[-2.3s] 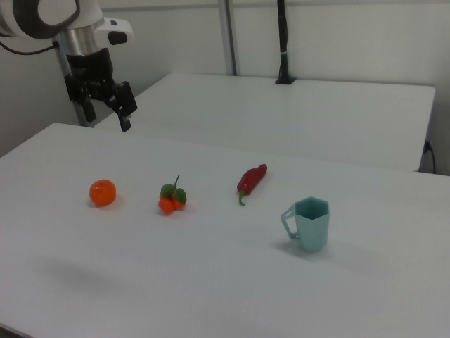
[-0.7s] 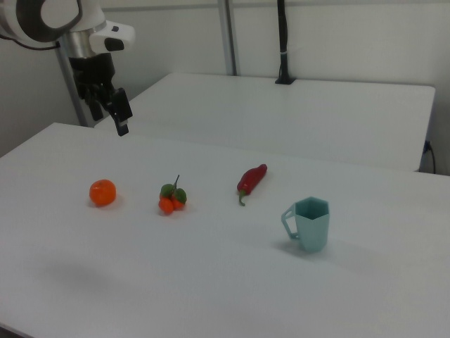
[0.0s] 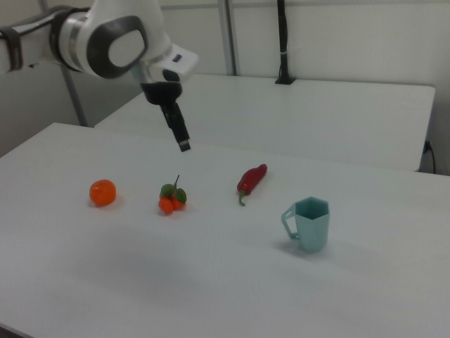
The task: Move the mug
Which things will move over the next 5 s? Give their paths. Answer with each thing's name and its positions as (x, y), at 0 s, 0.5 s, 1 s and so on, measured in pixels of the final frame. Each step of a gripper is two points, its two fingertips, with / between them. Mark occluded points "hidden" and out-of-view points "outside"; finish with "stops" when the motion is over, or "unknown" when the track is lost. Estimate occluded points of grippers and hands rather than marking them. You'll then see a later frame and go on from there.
teal hexagonal mug: (309, 224) (309, 224) (309, 224) (309, 224) (309, 224) (310, 224) (310, 225) (313, 224) (317, 222) (301, 190) (284, 159)
gripper: (187, 149)/(177, 128) (228, 173)/(220, 152) (257, 201)/(251, 183) (274, 216)/(268, 200) (284, 224)/(278, 208) (292, 232)/(285, 217) (294, 243)/(288, 229) (299, 241)/(293, 229) (299, 239)/(296, 233) (300, 223)/(297, 218) (268, 178)/(265, 173)

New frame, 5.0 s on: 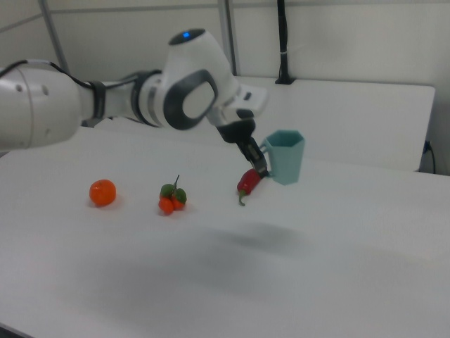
teal hexagonal mug: (283, 157) (221, 166) (159, 175) (151, 200) (147, 228) (146, 235) (145, 238) (144, 240) stops
gripper: (265, 175)/(262, 170) (198, 155)/(193, 152) (143, 189)/(135, 187) (134, 226)/(126, 224) (140, 250)/(132, 249) (141, 257)/(133, 256) (145, 262)/(126, 259) (146, 257)/(115, 251) (139, 205)/(107, 199) (116, 154)/(85, 145) (123, 137)/(93, 129)

